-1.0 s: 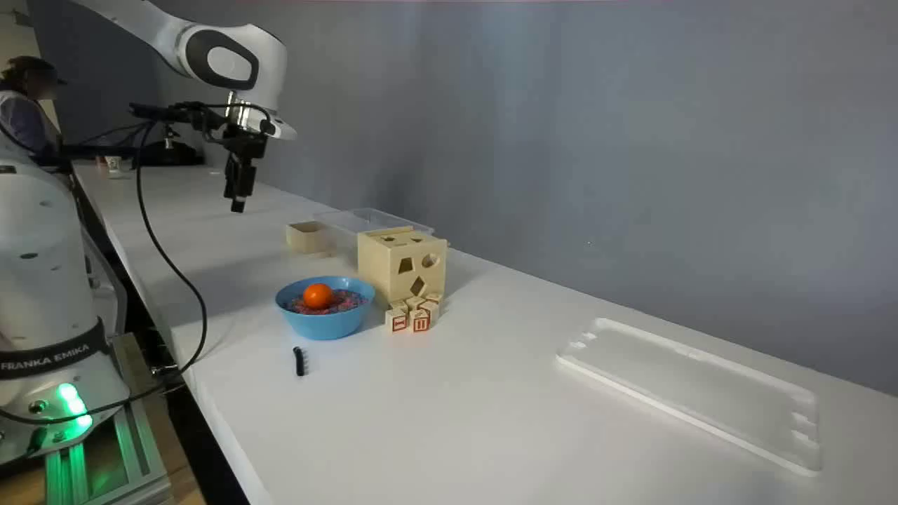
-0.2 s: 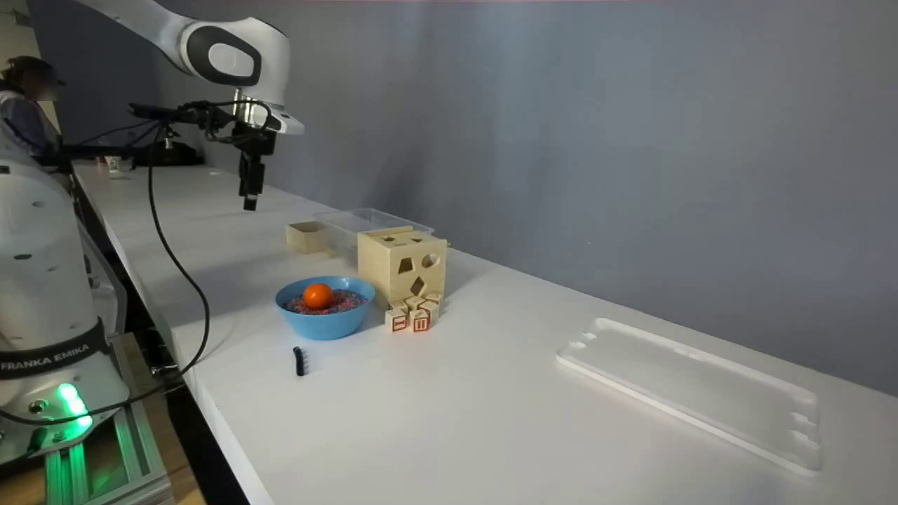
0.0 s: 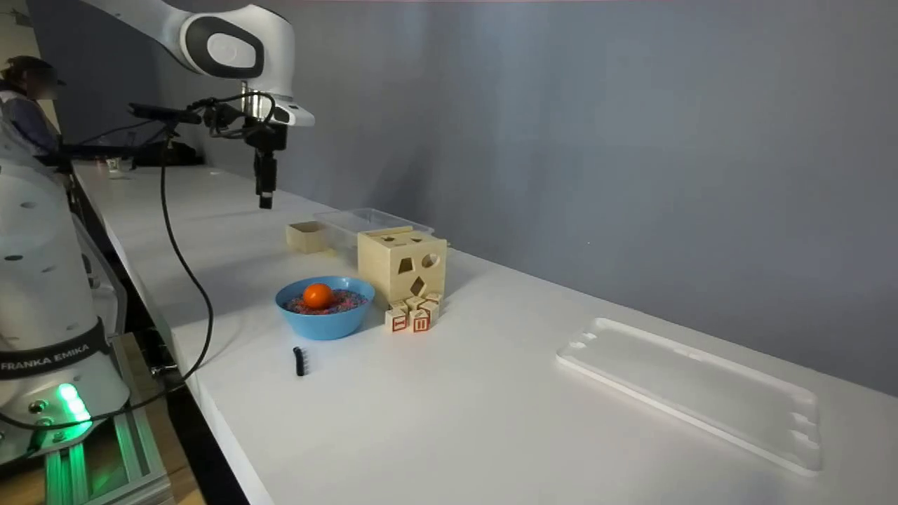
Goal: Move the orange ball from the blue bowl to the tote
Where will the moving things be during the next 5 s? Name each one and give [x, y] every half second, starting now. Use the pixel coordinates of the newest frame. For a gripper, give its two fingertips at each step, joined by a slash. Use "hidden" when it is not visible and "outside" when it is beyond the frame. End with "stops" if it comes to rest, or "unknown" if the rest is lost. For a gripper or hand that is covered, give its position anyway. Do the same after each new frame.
orange ball: [317, 297] [317, 297] [317, 297] [317, 297] [317, 297] [317, 297] [317, 297] [317, 259] [316, 214] [340, 182] [367, 186]
gripper: [267, 207]/[264, 195] [282, 235]/[277, 222] [292, 241]/[290, 227] [318, 257]/[314, 243] [324, 282]/[321, 266] [323, 297]/[320, 282] [322, 299]/[321, 289] [322, 273]/[319, 265] [320, 215]/[311, 211] [347, 176]/[337, 178] [376, 184]/[366, 186]

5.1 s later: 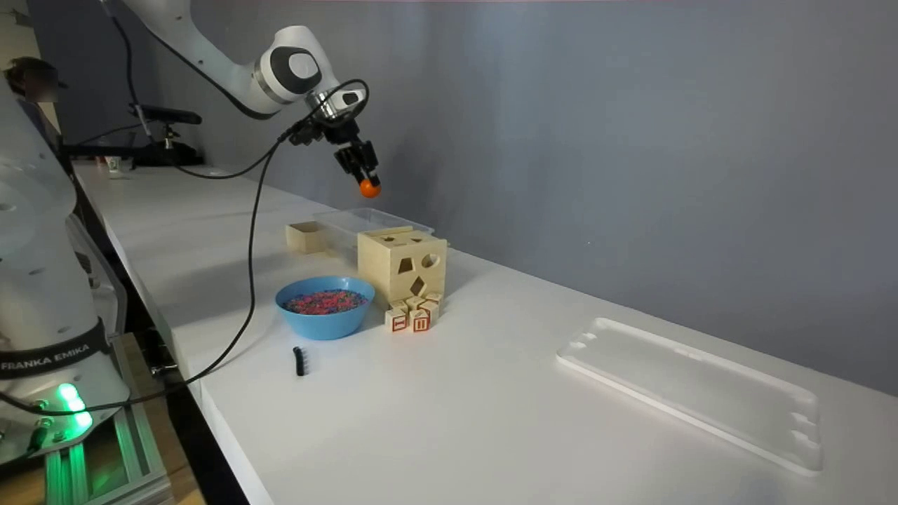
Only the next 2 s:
orange ball: [370, 187] [368, 204] [365, 221] [363, 233] hidden
gripper: [376, 184]/[366, 186] [365, 191]/[354, 192] [368, 203]/[357, 204] [373, 203]/[357, 203] [371, 173]/[353, 175]

